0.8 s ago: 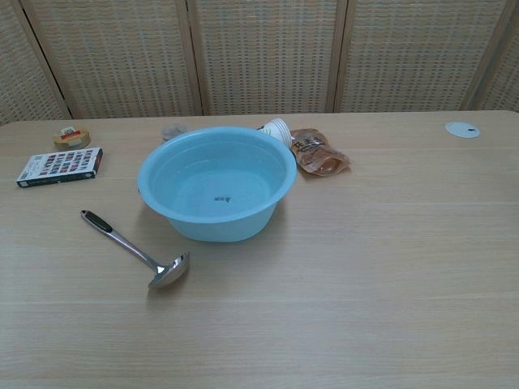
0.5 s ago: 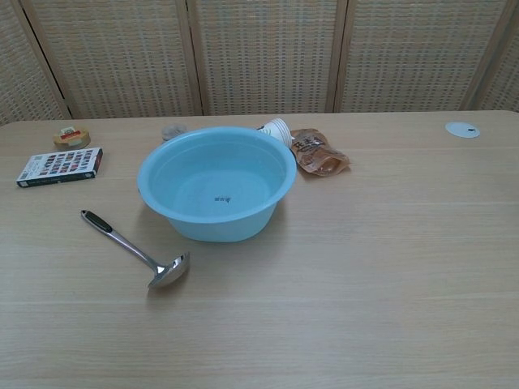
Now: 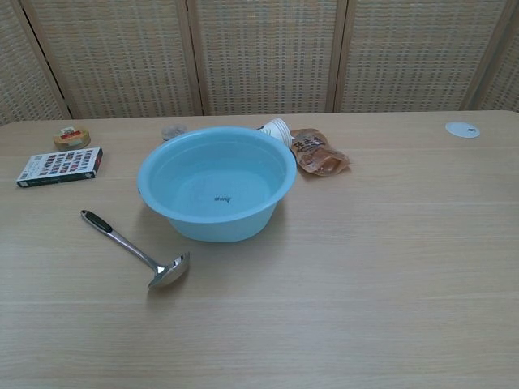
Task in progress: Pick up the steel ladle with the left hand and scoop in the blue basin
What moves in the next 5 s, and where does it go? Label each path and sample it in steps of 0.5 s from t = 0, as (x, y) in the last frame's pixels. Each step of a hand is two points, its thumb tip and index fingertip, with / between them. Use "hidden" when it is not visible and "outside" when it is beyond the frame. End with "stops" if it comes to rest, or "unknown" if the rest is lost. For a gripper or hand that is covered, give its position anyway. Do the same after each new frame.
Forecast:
steel ladle with black handle: (142, 254) (142, 254) (142, 254) (142, 254) (144, 254) (145, 254) (144, 254) (142, 249) (140, 220) (166, 157) (192, 133)
left robot hand: outside (36, 199)/(79, 156) (60, 216)/(90, 186) (85, 228)/(102, 212) (103, 231)/(117, 221) (111, 231)/(123, 224) (109, 229)/(120, 221) (99, 207)/(111, 199) (90, 171)/(103, 163) (108, 111)/(119, 104) (136, 91)/(146, 84)

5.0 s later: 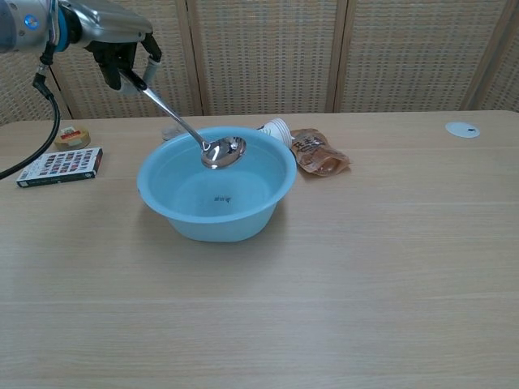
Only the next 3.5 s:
steel ladle with black handle: (192, 133) (212, 146) (216, 157) (221, 163) (225, 160) (219, 148) (210, 136) (202, 134)
left robot hand: (136, 91)/(146, 84) (165, 104)/(174, 96) (177, 112)/(188, 106) (185, 117)/(196, 110) (188, 114)/(199, 106) (175, 103)/(185, 96) (157, 92)/(168, 85) (145, 88)/(156, 81)

